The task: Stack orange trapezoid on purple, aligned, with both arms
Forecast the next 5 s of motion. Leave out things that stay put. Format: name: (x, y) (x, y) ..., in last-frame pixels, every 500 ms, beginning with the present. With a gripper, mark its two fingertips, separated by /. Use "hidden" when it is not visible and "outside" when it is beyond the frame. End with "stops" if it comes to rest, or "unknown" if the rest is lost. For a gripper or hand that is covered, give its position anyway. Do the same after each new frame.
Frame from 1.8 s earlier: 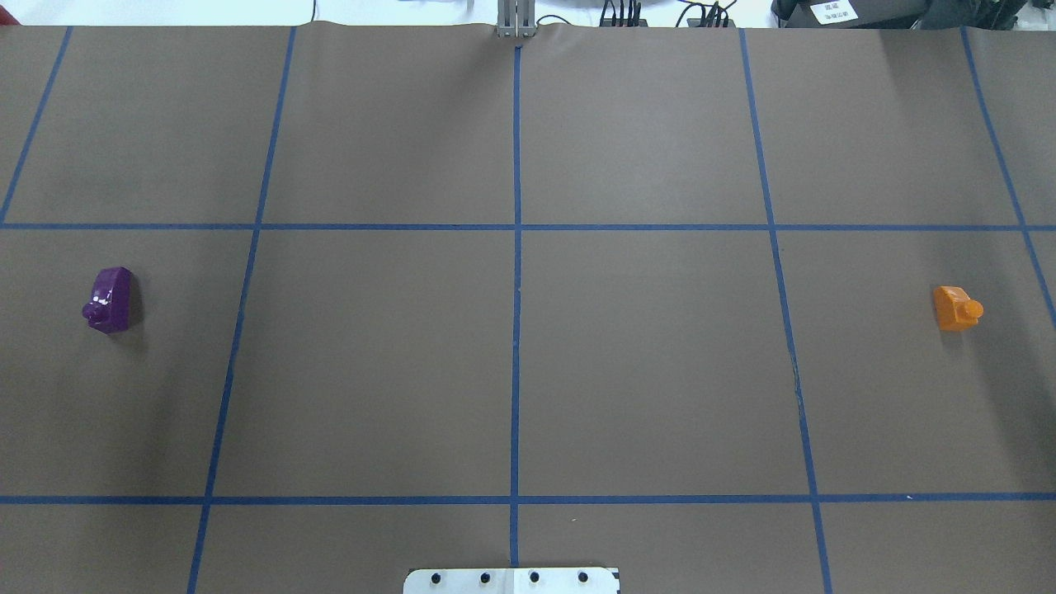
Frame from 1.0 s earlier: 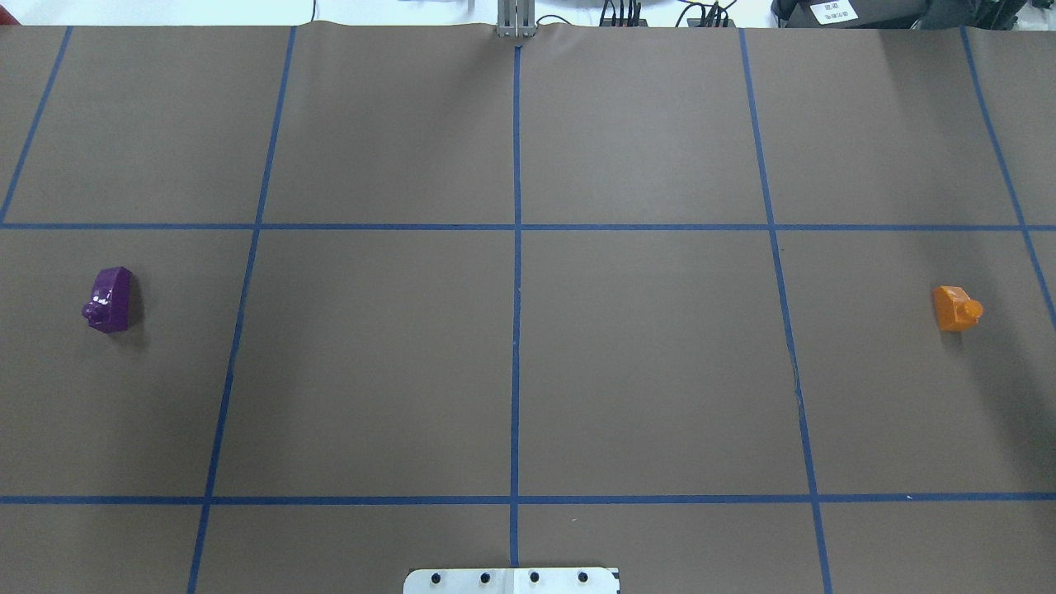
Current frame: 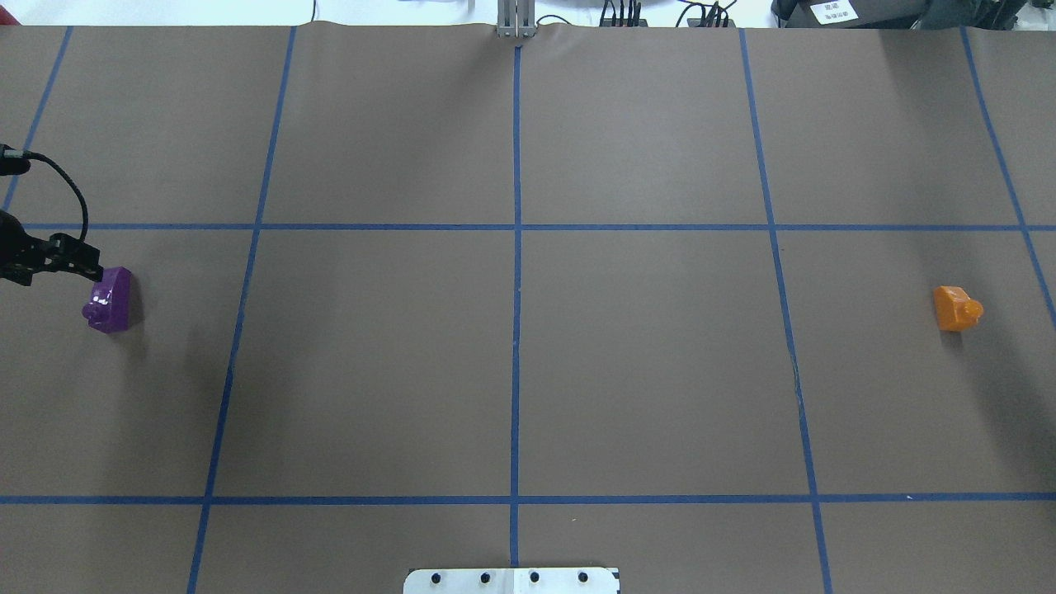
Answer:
purple trapezoid block: (109, 299) (109, 299) (115, 297) (182, 267) (317, 244) (472, 238) (520, 243) (521, 250) stops
robot's left gripper: (33, 278)/(98, 275) (79, 301)/(138, 298) (108, 305)/(130, 305) (152, 279)/(174, 283) (325, 238)/(346, 249) (479, 237)/(499, 250) (512, 239)/(530, 251) (510, 242)/(527, 255) (507, 253)/(524, 266) (502, 231)/(547, 264) (493, 196)/(543, 230)
robot's right gripper: outside outside outside outside outside outside outside outside outside (1038, 274)/outside (991, 286)/(1054, 291)

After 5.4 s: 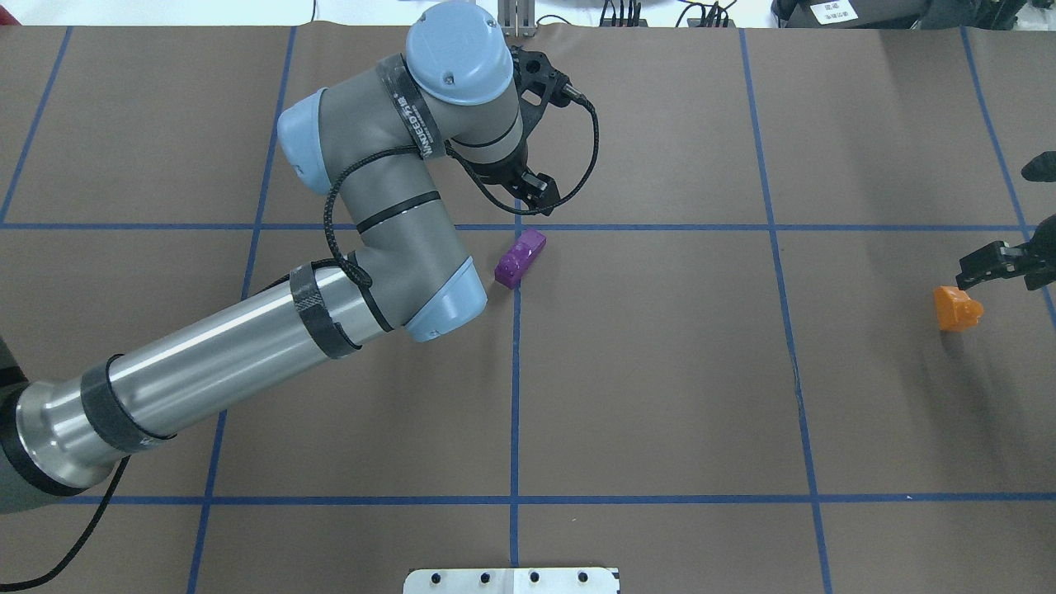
orange trapezoid block: (957, 307) (957, 307) (957, 307) (957, 307) (953, 305) (947, 291) (910, 210) (748, 188) (610, 202) (524, 219) (511, 228)
robot's left gripper: (480, 172)/(533, 206) (454, 170)/(509, 205) (451, 169)/(506, 204) (450, 169)/(506, 204) (447, 170)/(502, 205) (439, 174)/(495, 209) (383, 171)/(439, 204) (252, 151)/(303, 186) (70, 145)/(121, 183) outside/(19, 186) outside/(1, 189)
robot's right gripper: (956, 289)/(1019, 289) (933, 297)/(995, 296) (931, 305)/(992, 304) (931, 315)/(982, 314) (930, 320)/(976, 319) (930, 309)/(952, 309) (901, 227)/(923, 231) (724, 182)/(746, 192) (568, 212)/(592, 221) (503, 224)/(523, 237) (497, 230)/(515, 244)

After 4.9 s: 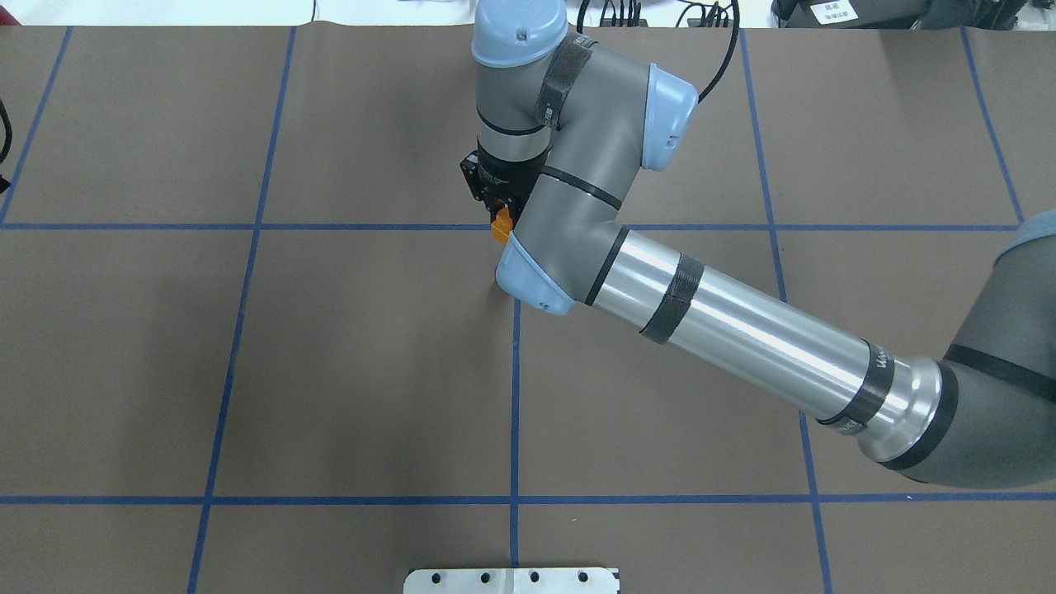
orange trapezoid block: (512, 223) (509, 245) (510, 248) (514, 248) (517, 251) stops
robot's left gripper: outside/(2, 188) outside/(1, 190) outside/(2, 192) outside/(2, 192) outside/(3, 192) outside/(4, 190) outside/(4, 190) outside/(5, 188) outside outside outside
robot's right gripper: (497, 226)/(515, 240) (493, 250)/(511, 263) (495, 250)/(512, 264) (499, 251)/(516, 264) (500, 252)/(516, 266) (501, 256)/(518, 270) (496, 252)/(518, 270) (483, 213)/(529, 251) (539, 114)/(594, 158) (807, 81)/(871, 102) (1035, 172)/outside

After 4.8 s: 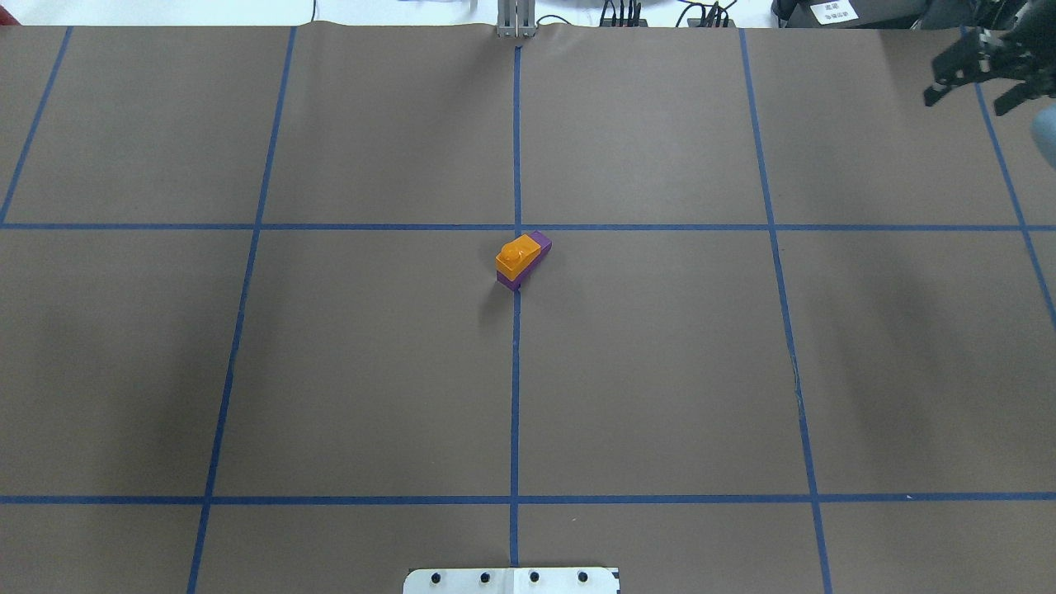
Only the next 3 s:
robot's right gripper: (937, 112)/(1001, 120) outside outside outside outside outside outside

